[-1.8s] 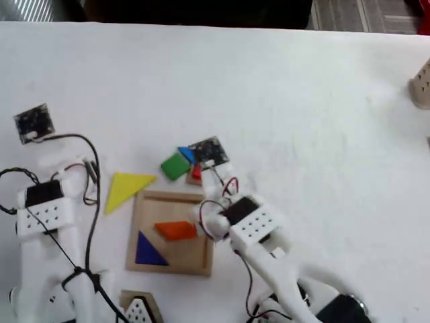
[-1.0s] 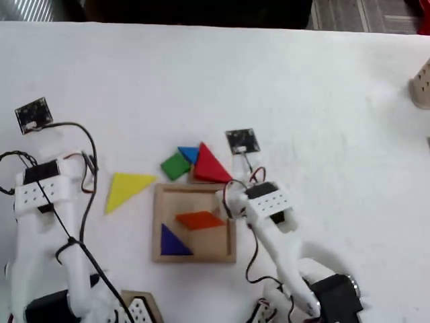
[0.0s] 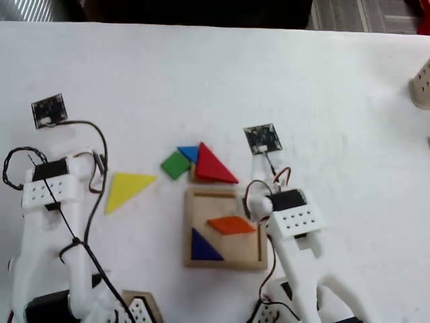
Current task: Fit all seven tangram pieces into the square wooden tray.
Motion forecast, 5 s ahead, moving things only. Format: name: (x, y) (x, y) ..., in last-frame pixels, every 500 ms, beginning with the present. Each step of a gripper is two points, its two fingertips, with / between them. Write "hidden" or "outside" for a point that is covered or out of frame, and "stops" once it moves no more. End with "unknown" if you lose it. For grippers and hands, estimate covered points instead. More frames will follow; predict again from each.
orange parallelogram: (231, 225) (230, 226) (230, 234) (230, 239) (232, 248) (233, 249) (233, 250) (233, 250) (235, 253) stops
left gripper: (99, 166)/(91, 169) (99, 166)/(91, 169) (99, 166)/(91, 169) (99, 166)/(91, 169) (100, 166)/(92, 169) (100, 166)/(92, 169) (101, 166)/(93, 168) (101, 166)/(93, 168) (101, 166)/(93, 168) (102, 165)/(94, 168) (109, 166)/(101, 168)
right gripper: (247, 209)/(254, 207) (229, 221)/(236, 218) (226, 225)/(233, 221) (224, 224)/(232, 220) (221, 241)/(229, 236) (229, 239)/(236, 234) (240, 233)/(247, 228) (231, 239)/(237, 234) (231, 245)/(237, 240) (244, 230)/(253, 226) (270, 192)/(287, 194)

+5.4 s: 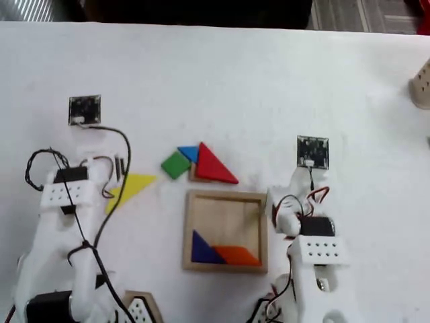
large red triangle: (213, 168) (213, 168) (213, 168) (213, 168) (213, 168) (213, 168) (213, 168) (213, 168) (213, 168) (217, 159) (226, 155)
left gripper: (122, 170)/(115, 170) (128, 171)/(116, 170) (135, 171)/(120, 169) (138, 174)/(124, 171) (139, 177)/(129, 174) (141, 179)/(129, 175) (147, 166)/(133, 162) (170, 162)/(156, 155) (203, 173)/(190, 166) (206, 171)/(196, 164) (209, 159)/(198, 153)

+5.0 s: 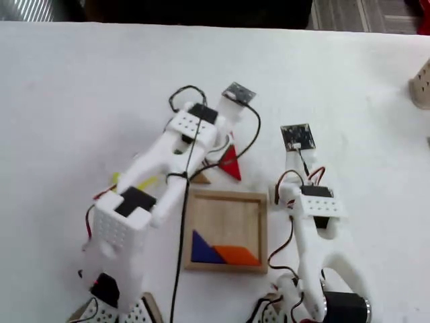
small light blue triangle: hidden hidden (187, 150) (187, 150) (187, 150) (184, 152) (181, 155) (177, 158) (163, 163) (153, 166) (153, 166)
green square: hidden (175, 168) (175, 168) (175, 168) (175, 168) (172, 171) (169, 175) (167, 179) (162, 182) stops
left gripper: (209, 159)/(198, 153) (190, 155)/(177, 149) (185, 154)/(172, 148) (187, 150)/(171, 148) (190, 144)/(172, 146) (189, 143)/(171, 146) (188, 144)/(170, 147) (187, 145)/(168, 147) (176, 149)/(159, 146) (169, 157)/(153, 150) (167, 166)/(152, 156)

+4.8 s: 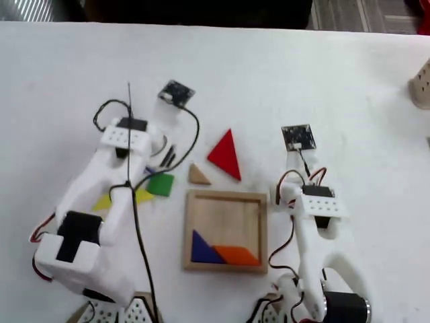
small light blue triangle: (153, 166) (153, 166) (152, 166) (151, 167) (149, 168) hidden hidden hidden hidden (200, 224) (200, 221)
left gripper: (169, 165)/(155, 156) (164, 167)/(149, 157) (159, 169)/(144, 158) (157, 171)/(142, 160) (154, 172)/(140, 163) (149, 170)/(140, 164) (156, 167)/(147, 164) (178, 186)/(165, 181) (200, 205)/(184, 198) (209, 216)/(192, 209) (198, 216)/(186, 211)

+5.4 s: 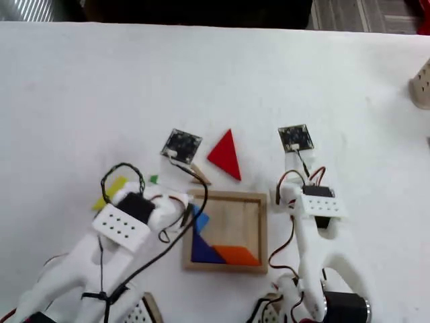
small light blue triangle: (200, 219) hidden hidden hidden hidden hidden hidden hidden hidden (197, 208) (197, 208)
left gripper: (189, 217)/(181, 213) (195, 219)/(187, 215) (200, 221)/(192, 216) (206, 228)/(199, 222) (211, 244)/(204, 238) (206, 239)/(200, 233) (206, 239)/(200, 233) (201, 230)/(194, 225) (174, 209)/(166, 205) (151, 189)/(140, 187) (164, 188)/(145, 186)

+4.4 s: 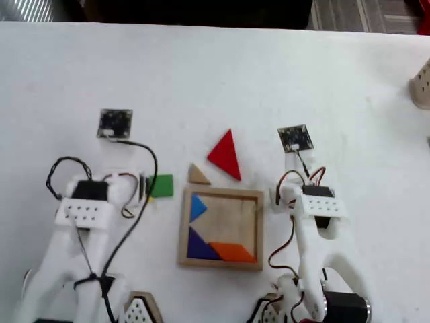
green square: (161, 186) (162, 187) (163, 189) (164, 191) (167, 195) (167, 195) hidden hidden (183, 201) hidden hidden
left gripper: (148, 189)/(139, 188) (161, 188)/(144, 186) (174, 187)/(148, 185) (177, 188)/(150, 185) (182, 193)/(155, 189) (179, 196)/(156, 191) (196, 204)/(176, 196) (195, 208)/(175, 199) (182, 205)/(164, 197) (191, 206)/(170, 199) (191, 203)/(171, 195)

